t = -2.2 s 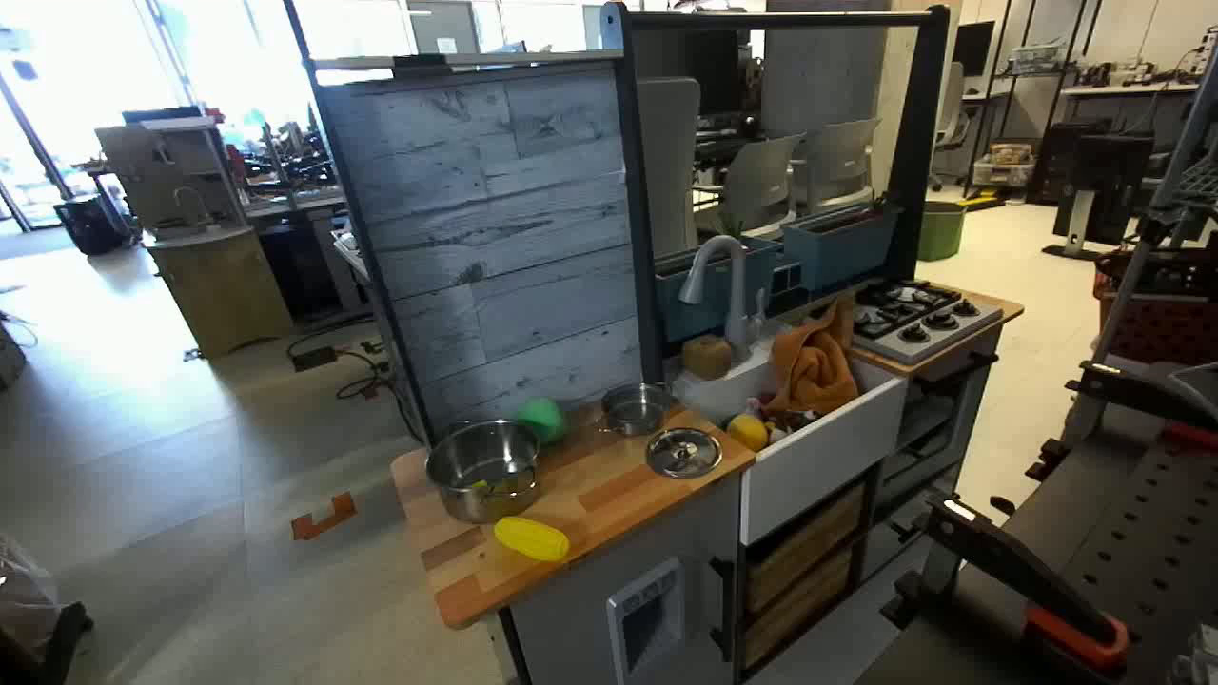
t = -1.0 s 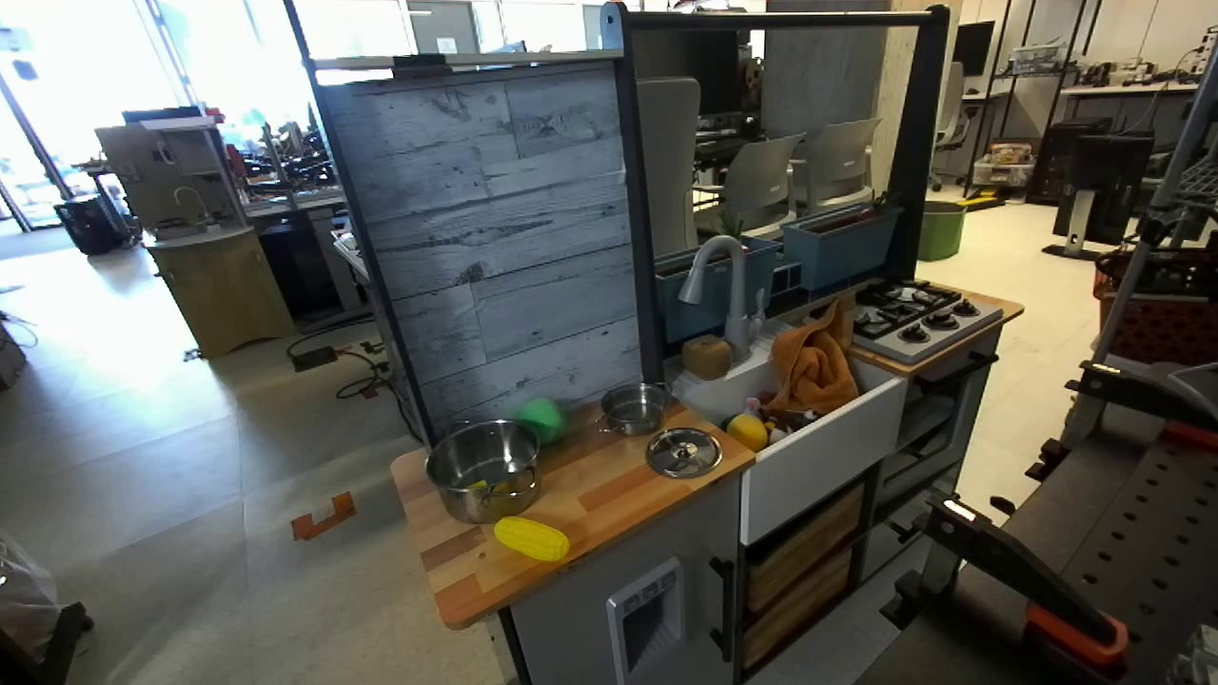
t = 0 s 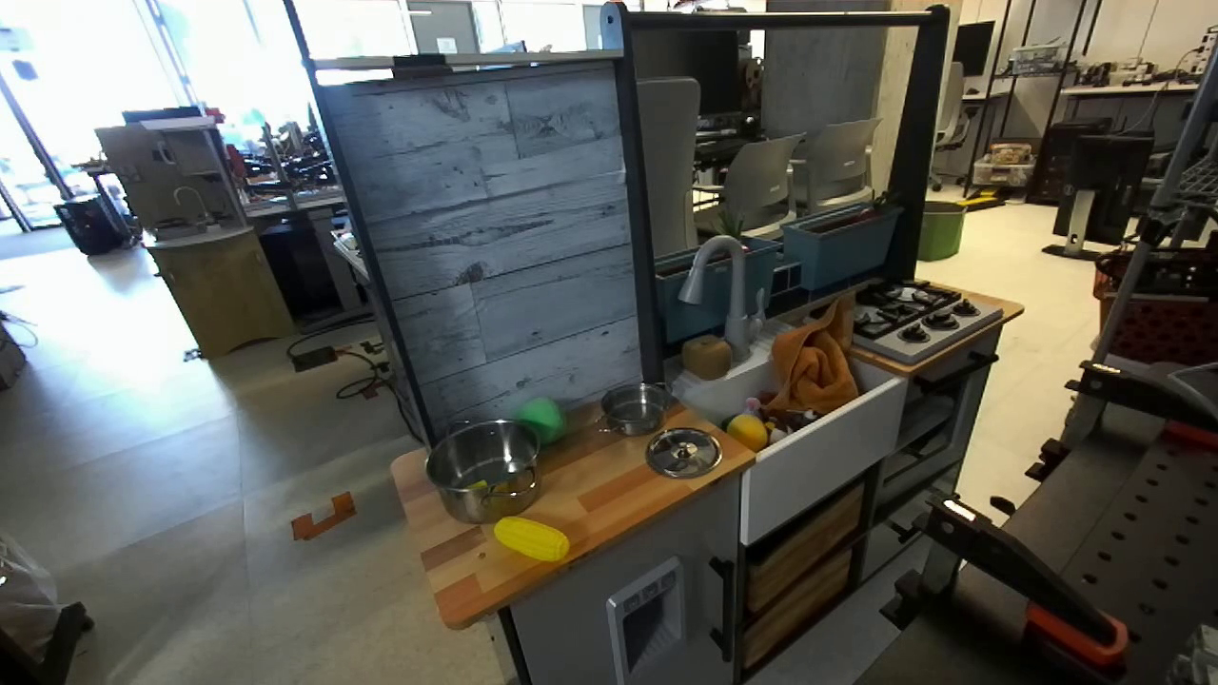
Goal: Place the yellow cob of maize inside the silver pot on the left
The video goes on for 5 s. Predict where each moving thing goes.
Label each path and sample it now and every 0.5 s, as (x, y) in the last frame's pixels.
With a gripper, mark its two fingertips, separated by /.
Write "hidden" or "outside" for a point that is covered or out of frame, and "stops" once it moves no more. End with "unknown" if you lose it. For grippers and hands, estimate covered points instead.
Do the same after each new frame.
gripper: outside outside outside (772, 49)/(678, 42) (746, 138)/(668, 150) (744, 325)/(682, 364) (697, 343)/(644, 389) (655, 388)/(606, 442) (626, 421)/(579, 481) (618, 432)/(574, 489) (595, 467)/(557, 532)

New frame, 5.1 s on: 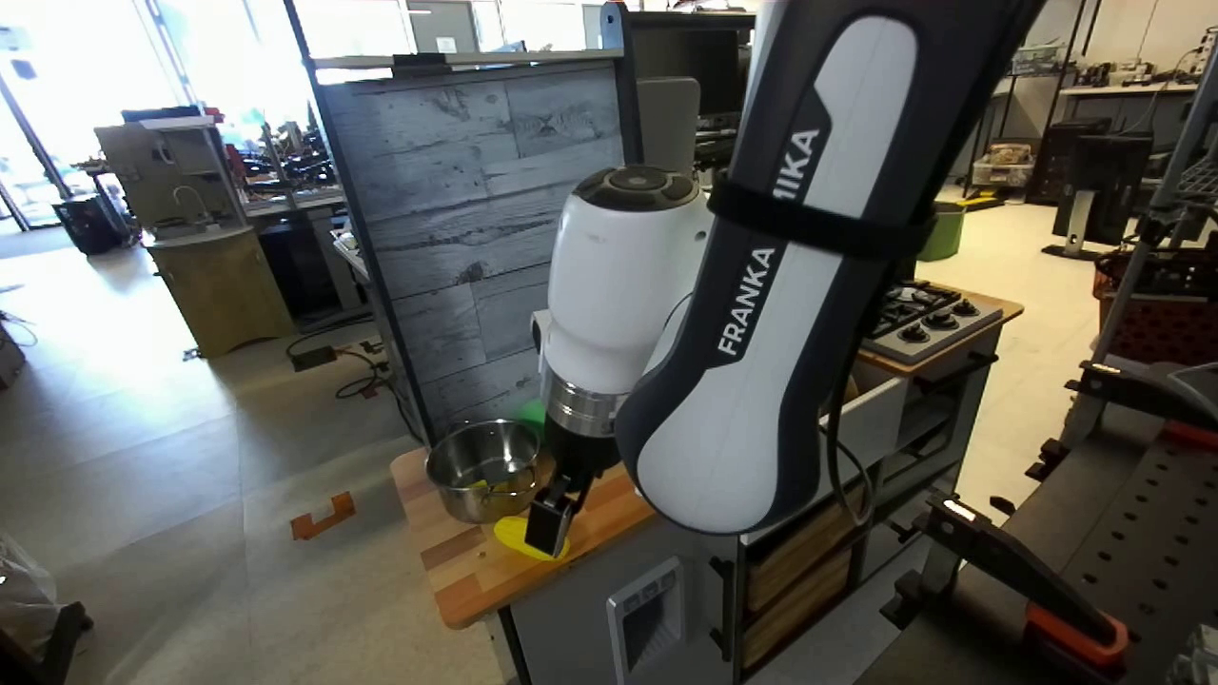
yellow cob of maize: (531, 538) (531, 538) (531, 538) (531, 538) (531, 538) (534, 538) (538, 538) (545, 527) (570, 468) (568, 387) (544, 328)
gripper: (588, 475)/(549, 542) (566, 488)/(529, 559) (548, 480)/(510, 548) (539, 486)/(499, 552) (545, 497)/(504, 563) (551, 509)/(510, 572) (531, 529)/(513, 556) (545, 529)/(529, 553) (572, 479)/(557, 503) (570, 376)/(550, 393) (540, 309)/(518, 321)

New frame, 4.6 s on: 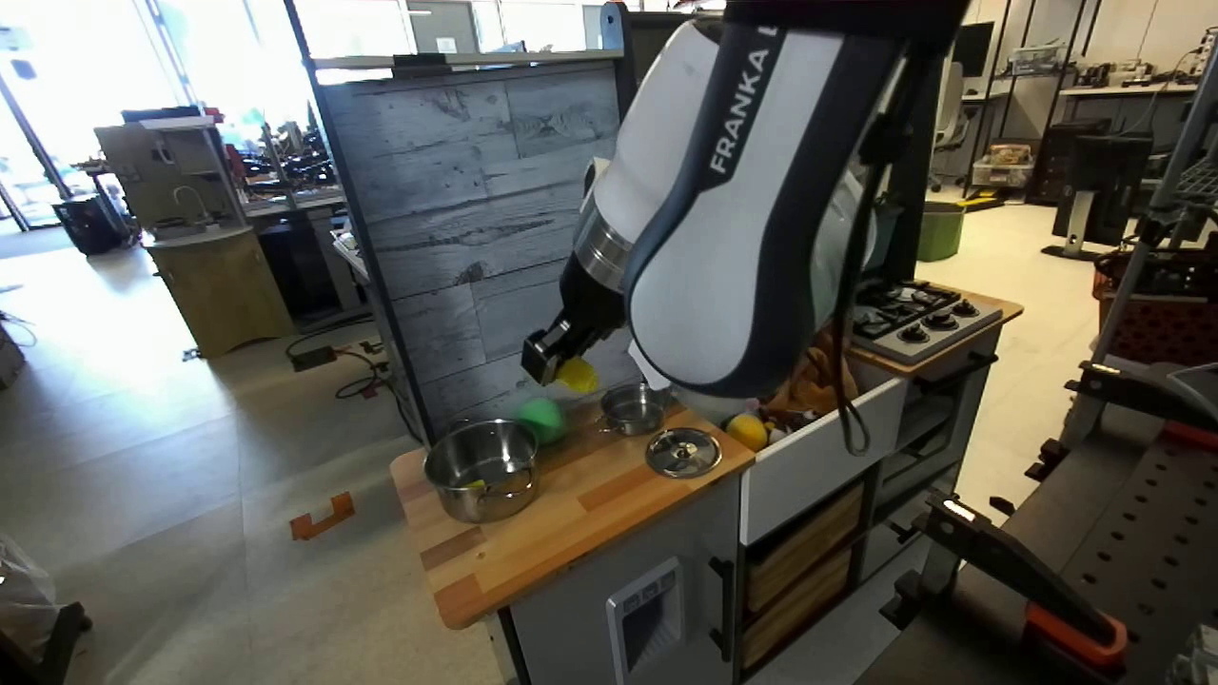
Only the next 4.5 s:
yellow cob of maize: (565, 369) (538, 317) (527, 348) (517, 385) (506, 419) (491, 441) (483, 464) stops
gripper: (563, 360)/(542, 375) (541, 307)/(519, 319) (537, 353)/(516, 366) (524, 395)/(505, 412) (509, 413)/(490, 431) (495, 428)/(477, 447) (494, 419)/(458, 456) (492, 408)/(442, 457) stops

